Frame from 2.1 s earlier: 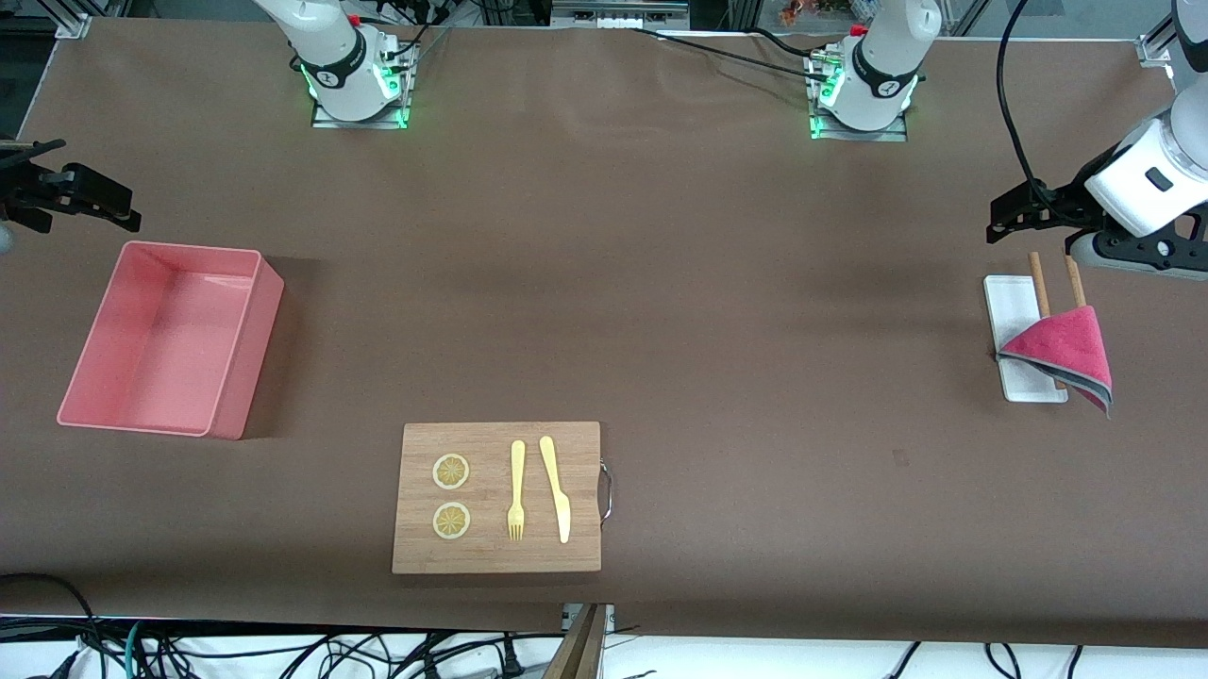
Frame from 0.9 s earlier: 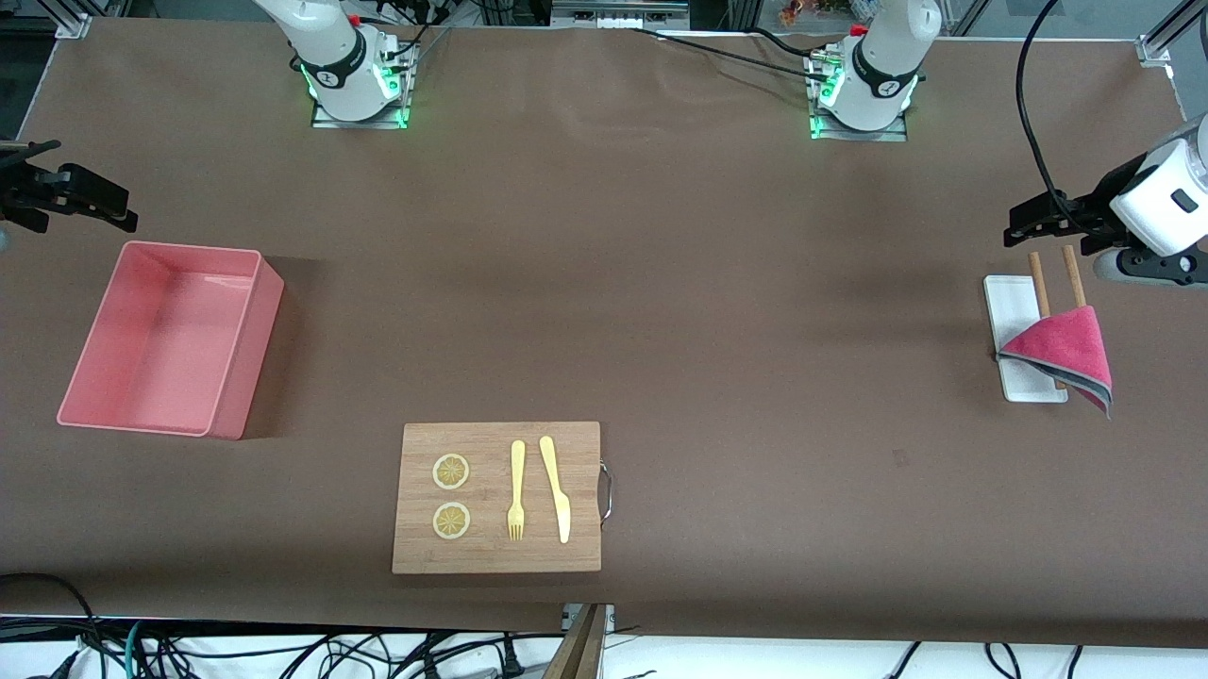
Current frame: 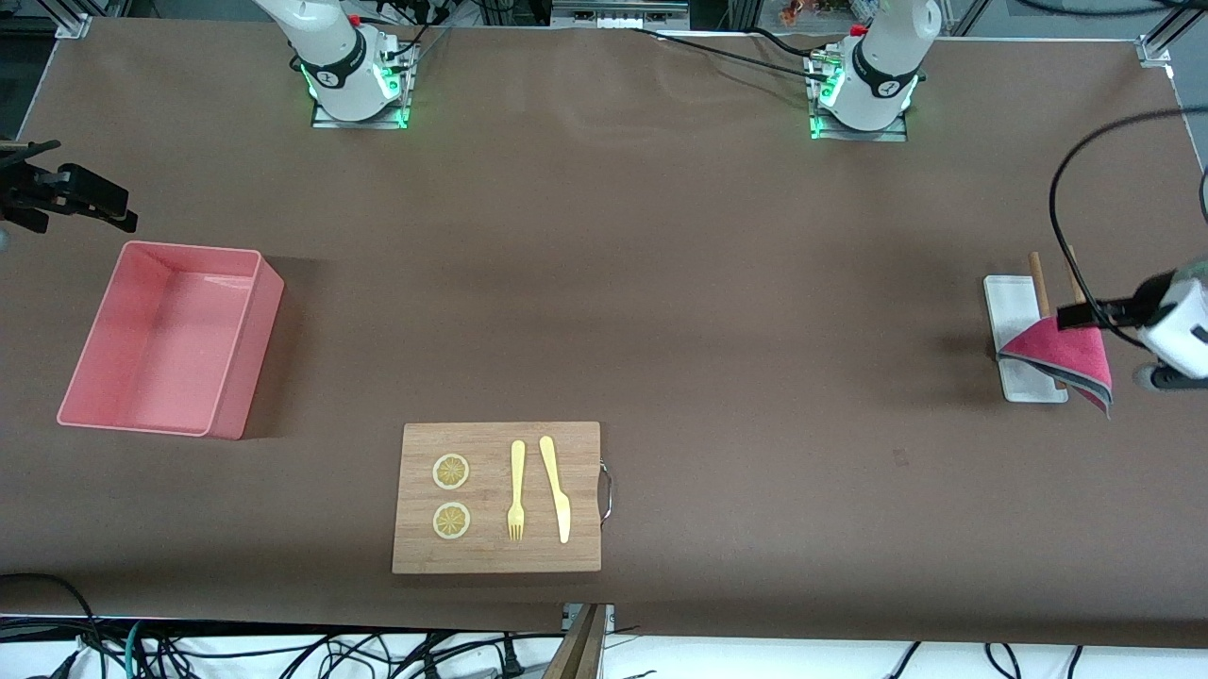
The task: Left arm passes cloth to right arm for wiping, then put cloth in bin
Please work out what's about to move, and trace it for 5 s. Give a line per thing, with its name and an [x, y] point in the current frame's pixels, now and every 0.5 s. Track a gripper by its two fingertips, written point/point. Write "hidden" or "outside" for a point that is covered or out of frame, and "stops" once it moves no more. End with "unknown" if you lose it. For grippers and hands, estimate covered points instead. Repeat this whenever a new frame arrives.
pink and grey cloth: [1064, 353] [1064, 351] [1064, 351] [1066, 351] [1067, 352] [1076, 373] [1027, 377] [860, 356] [672, 348] [571, 346] [544, 336]
robot's left gripper: [1064, 323]/[1137, 320] [1074, 399]/[1138, 393] [1087, 407]/[1153, 402] [1098, 404]/[1137, 401] [1104, 408]/[1111, 408] [1127, 416]/[1129, 416] [1109, 389]/[1111, 389] [882, 341]/[883, 341] [685, 322]/[687, 323] [568, 319]/[569, 319] [536, 307]/[537, 307]
robot's right gripper: [49, 225]/[130, 225] [49, 225]/[130, 225] [49, 226]/[130, 225] [49, 226]/[130, 225] [49, 226]/[130, 225] [52, 232]/[133, 231] [63, 251]/[143, 249] [147, 272]/[210, 273] [256, 301]/[305, 324] [337, 323]/[382, 353] [394, 337]/[435, 369]

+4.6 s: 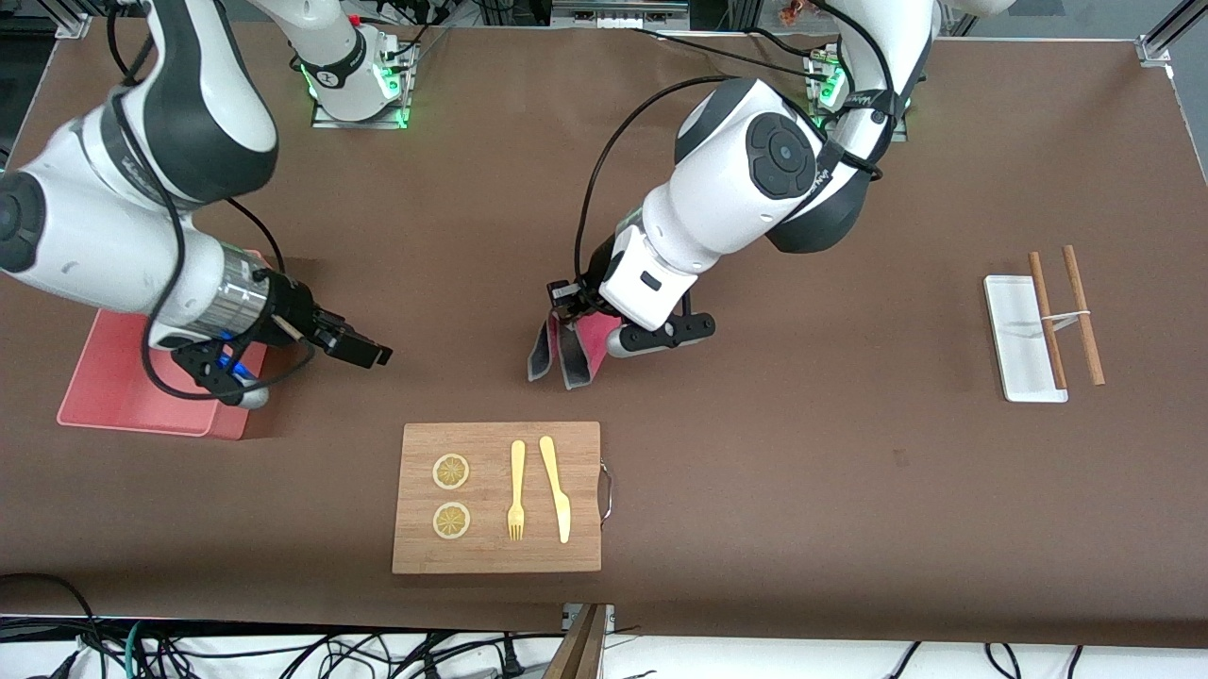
pink and grey cloth: [572, 347] [540, 334] [540, 334] [548, 334] [553, 335] [551, 338] [552, 336] [551, 336] [551, 336] [518, 327] [533, 330]
robot's left gripper: [561, 317]/[563, 316] [534, 306]/[535, 306] [533, 306]/[534, 305] [536, 306]/[537, 306] [536, 307]/[538, 306] [537, 307]/[538, 307] [537, 308]/[538, 307] [537, 308]/[538, 307] [537, 308]/[538, 307] [528, 313]/[552, 303] [547, 321]/[602, 299]
robot's right gripper: [342, 327]/[386, 357] [400, 335]/[442, 367] [433, 326]/[478, 355] [460, 315]/[505, 342] [468, 312]/[513, 340] [465, 314]/[509, 343] [473, 309]/[518, 337] [496, 311]/[516, 322] [506, 316]/[507, 316] stops

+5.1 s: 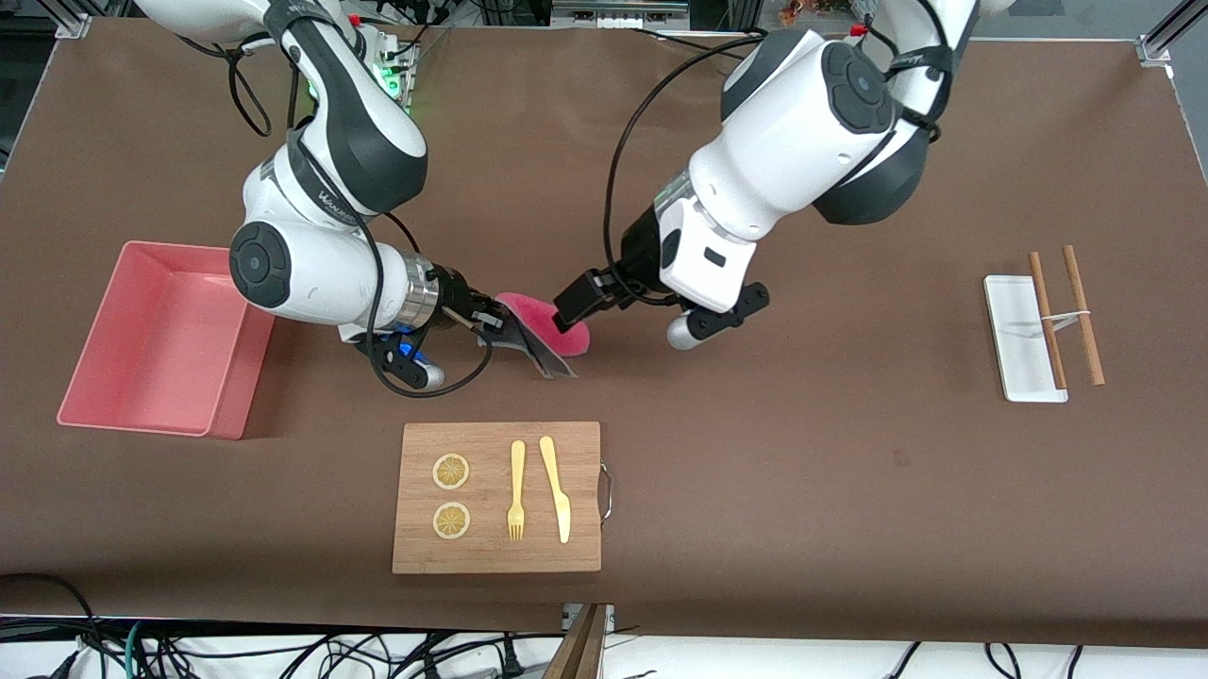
pink and grey cloth: [536, 330] [557, 311] [562, 303] [519, 316] [440, 328] [381, 333] [384, 337] [419, 344] [500, 357] [511, 345] [483, 339]
robot's left gripper: [559, 324]/[614, 302] [682, 339]/[748, 332] [819, 341]/[894, 348] [953, 301]/[1027, 309] [981, 256]/[1058, 260] [961, 266]/[1034, 272] [962, 283]/[1035, 289] stops
robot's right gripper: [504, 311]/[505, 311] [524, 287]/[525, 288] [541, 280]/[542, 281] [466, 315]/[466, 315] [366, 329]/[367, 330] [305, 333]/[306, 333] [337, 341]/[338, 341] [425, 344]/[426, 345] [515, 339]/[516, 339] [528, 326]/[529, 326] [447, 328]/[448, 328]

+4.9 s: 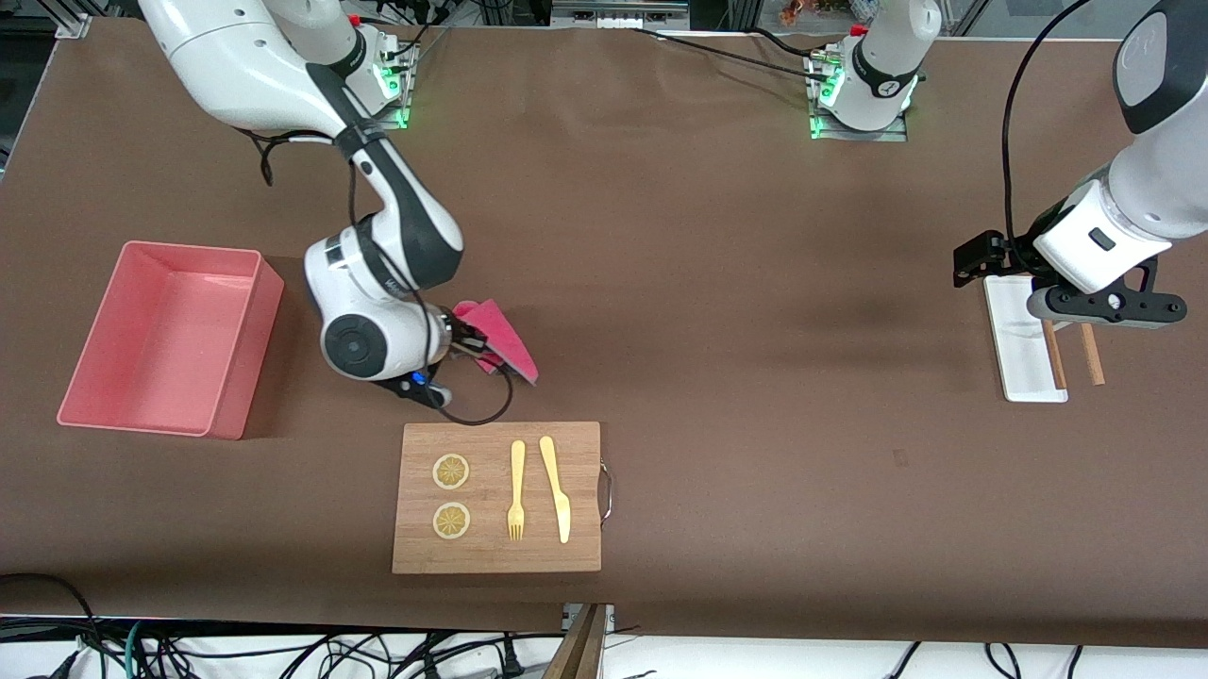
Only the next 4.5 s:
pink and grey cloth: [493, 338] [431, 345] [362, 347] [260, 319] [158, 268] [174, 292] [190, 316] [196, 324] stops
robot's right gripper: [461, 326]/[462, 326] [370, 341]/[370, 341] [303, 343]/[304, 343] [196, 293]/[197, 293] [49, 238]/[51, 238] [84, 282]/[85, 282] [148, 328]/[149, 328] [129, 337]/[162, 335] [54, 281]/[120, 276] [69, 232]/[146, 224]

